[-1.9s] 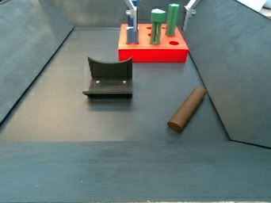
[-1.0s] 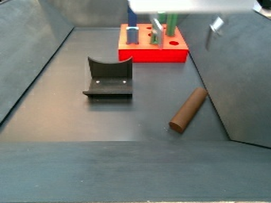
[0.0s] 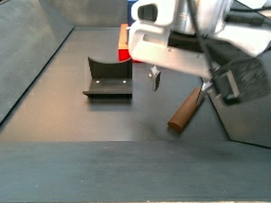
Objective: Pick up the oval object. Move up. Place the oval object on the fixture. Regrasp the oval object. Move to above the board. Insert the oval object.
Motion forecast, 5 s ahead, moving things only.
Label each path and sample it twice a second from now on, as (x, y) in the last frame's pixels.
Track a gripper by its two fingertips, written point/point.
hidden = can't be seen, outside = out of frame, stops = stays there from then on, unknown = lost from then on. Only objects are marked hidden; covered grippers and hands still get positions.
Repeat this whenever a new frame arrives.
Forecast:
brown oval peg: (187, 109) (188, 110) (188, 110) (186, 108) (184, 106) (186, 97) (189, 86) (193, 64) (196, 43) (177, 27) (152, 21)
gripper: (158, 90)/(195, 101) (165, 105)/(200, 118) (165, 113)/(198, 126) (173, 116)/(188, 122) (173, 113)/(188, 119) (174, 107)/(189, 112) (176, 93)/(192, 99) (179, 76)/(197, 82) (186, 51)/(207, 57) (164, 35)/(183, 38) (140, 27)/(158, 29)

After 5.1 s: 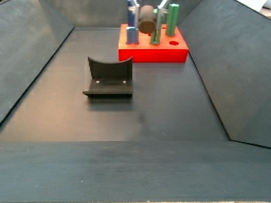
brown oval peg: (147, 19) (130, 17) (117, 16) (108, 15) hidden hidden hidden hidden hidden (110, 65) (110, 65)
gripper: (136, 26)/(154, 28) (120, 24)/(137, 25) (106, 27)/(124, 28) (98, 27)/(116, 26) (102, 43)/(118, 42) (103, 68)/(118, 68) (102, 81)/(115, 81) (91, 76)/(122, 76) (87, 53)/(121, 54) (96, 49)/(131, 49) (118, 49)/(153, 49)

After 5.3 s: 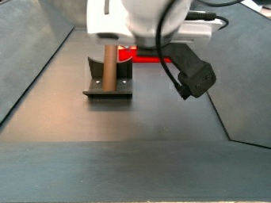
red board with pegs: (152, 44) (152, 44) (152, 44) (152, 44) (152, 44) (154, 44) (154, 45) (149, 46) (148, 47) (146, 48) (144, 49)
gripper: (131, 49)/(165, 51) (138, 43)/(167, 49) (141, 40)/(164, 47) (144, 41)/(159, 48) (146, 44)/(153, 46) (148, 45)/(151, 44) (138, 45)/(139, 44) (131, 46)/(129, 44) (123, 46)/(121, 44) (117, 46)/(113, 44) (111, 40)/(108, 38)

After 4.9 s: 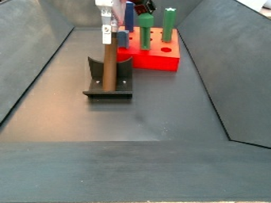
brown oval peg: (110, 65) (115, 52) (119, 31) (122, 9) (143, 1) (164, 0) hidden hidden hidden hidden (163, 0)
gripper: (113, 46)/(108, 44) (114, 27)/(113, 24) (118, 5)/(117, 0) outside outside outside outside outside outside outside outside

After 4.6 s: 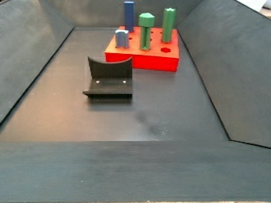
brown oval peg: hidden (163, 0) (160, 0) (156, 0) (153, 0) (149, 3) (148, 7) (149, 10) (147, 11) stops

